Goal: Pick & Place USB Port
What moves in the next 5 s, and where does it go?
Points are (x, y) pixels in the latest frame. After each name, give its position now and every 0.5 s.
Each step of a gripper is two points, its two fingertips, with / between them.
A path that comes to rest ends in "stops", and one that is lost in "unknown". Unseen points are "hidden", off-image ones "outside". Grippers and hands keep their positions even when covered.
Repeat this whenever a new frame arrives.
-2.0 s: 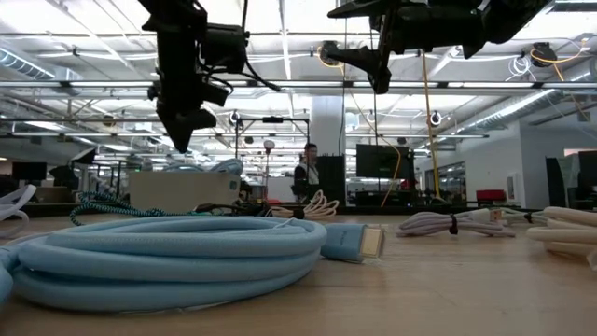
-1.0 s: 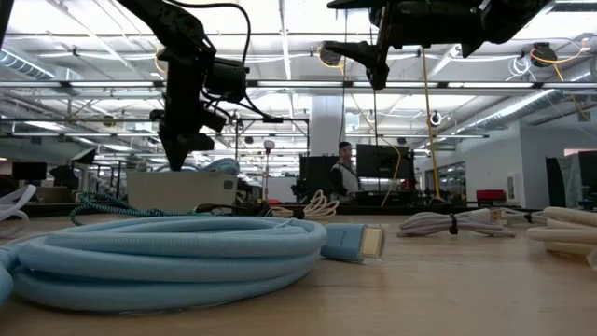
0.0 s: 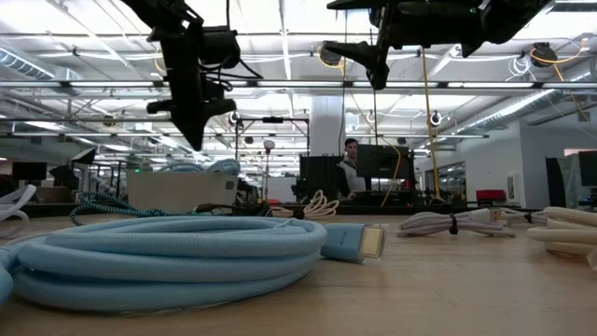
light blue coiled cable: (181, 183) (181, 183) (181, 183) (181, 183) (182, 183) (182, 183) (184, 181) (191, 170) (195, 167) (207, 172) (216, 176)
white box: (182, 193) (182, 193) (182, 193) (182, 193) (182, 193) (182, 193) (183, 193) (186, 193) (188, 193) (194, 193) (199, 193)
robot's left gripper: (199, 150)/(199, 150) (182, 151)/(190, 153) (186, 152)/(193, 153) (176, 157)/(185, 163) (176, 165)/(185, 174) (177, 175)/(180, 178) (194, 171)/(195, 171) (215, 149)/(216, 149) (210, 151)/(212, 151) (221, 156)/(225, 156) (214, 157)/(233, 156)

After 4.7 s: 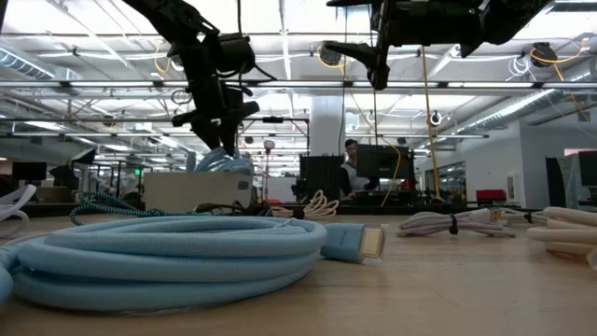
robot's left gripper: (222, 156)/(232, 155) (213, 155)/(235, 152) (244, 79)/(262, 67) (229, 51)/(244, 37) (229, 49)/(244, 35) (227, 50)/(242, 36) (229, 45)/(244, 31) (228, 41)/(243, 26) stops
robot's right gripper: (328, 6)/(326, 44) (328, 6)/(326, 44) outside/(325, 31) (342, 126)/(340, 127) (327, 181)/(325, 176) (316, 186)/(317, 182) (317, 194)/(321, 196) (316, 212)/(317, 213) (304, 191)/(303, 190) (311, 199)/(310, 195) (322, 221)/(318, 217)

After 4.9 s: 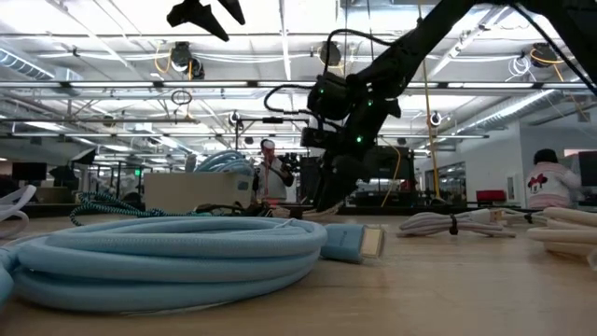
pale pink bundled cable: (303, 213) (306, 212) (318, 167) (382, 102) hidden hidden hidden hidden hidden hidden hidden
robot's left gripper: (228, 40)/(243, 25) (229, 39)/(244, 23) (229, 37)/(245, 21) (230, 33)/(245, 17) (229, 31)/(241, 14) (221, 24)/(231, 6) (220, 16)/outside (217, 14)/outside stops
robot's right gripper: (319, 215)/(316, 211) (322, 222)/(321, 221) (323, 186)/(323, 186) (387, 102)/(387, 102) (454, 80)/(454, 80) outside outside outside outside outside outside

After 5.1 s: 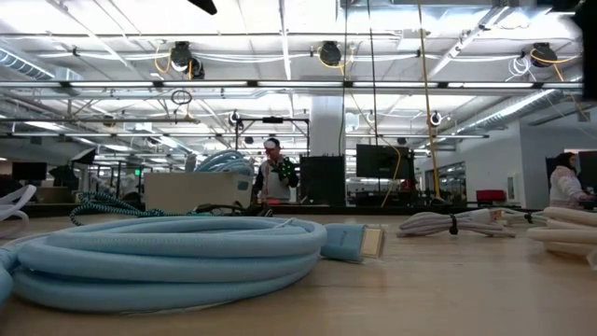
lavender bundled USB cable: (454, 224) (454, 224) (454, 224) (454, 224) (454, 224) (453, 222) (472, 167) (504, 90) hidden hidden hidden
robot's left gripper: (215, 15)/outside (207, 17)/outside (179, 23)/(179, 1) (181, 20)/outside (178, 19)/outside (179, 20)/outside (177, 23)/(178, 5) (179, 23)/(180, 6) stops
robot's right gripper: (585, 100)/outside (473, 162)/(487, 166) (449, 115)/(448, 139) (457, 152)/(452, 161) (477, 196)/(461, 198) (483, 237)/(462, 237) (421, 152)/(422, 154) (587, 50)/(590, 52) outside outside outside

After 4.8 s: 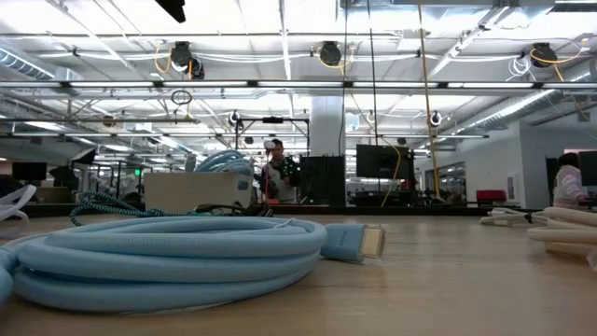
light blue coiled HDMI cable: (177, 261) (177, 261) (177, 261) (177, 261) (177, 261) (177, 261) (177, 261) (175, 265) (186, 267) (206, 264) (211, 263)
robot's left gripper: (182, 23)/(182, 9) (182, 24)/(182, 9) (182, 24)/(182, 9) (182, 24)/(183, 9) (202, 6)/outside (149, 15)/outside (141, 5)/outside outside outside outside outside
robot's right gripper: outside outside outside outside (408, 59)/(409, 73) (394, 187)/(390, 197) (269, 77)/(276, 112) (250, 140)/(266, 166) (247, 233)/(271, 258) (259, 69)/(268, 90) (339, 87)/(347, 127)

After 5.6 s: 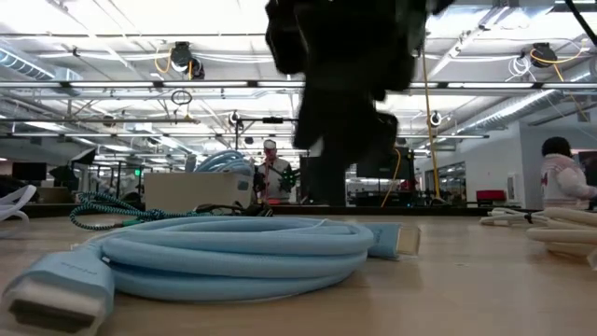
light blue coiled HDMI cable: (216, 262) (216, 262) (196, 268) (188, 272) (179, 231) (220, 116) (289, 0) (291, 0) (250, 33) (210, 67) (177, 93)
robot's left gripper: outside outside outside outside outside outside outside outside outside outside (182, 93)/(184, 92)
robot's right gripper: (299, 132)/(317, 175) (317, 185)/(329, 206) (281, 237)/(300, 253) (252, 243)/(272, 260) (271, 261)/(274, 264) (253, 71)/(256, 75) (306, 5)/(308, 8) (299, 1)/(300, 5) (292, 13)/(293, 16) outside outside

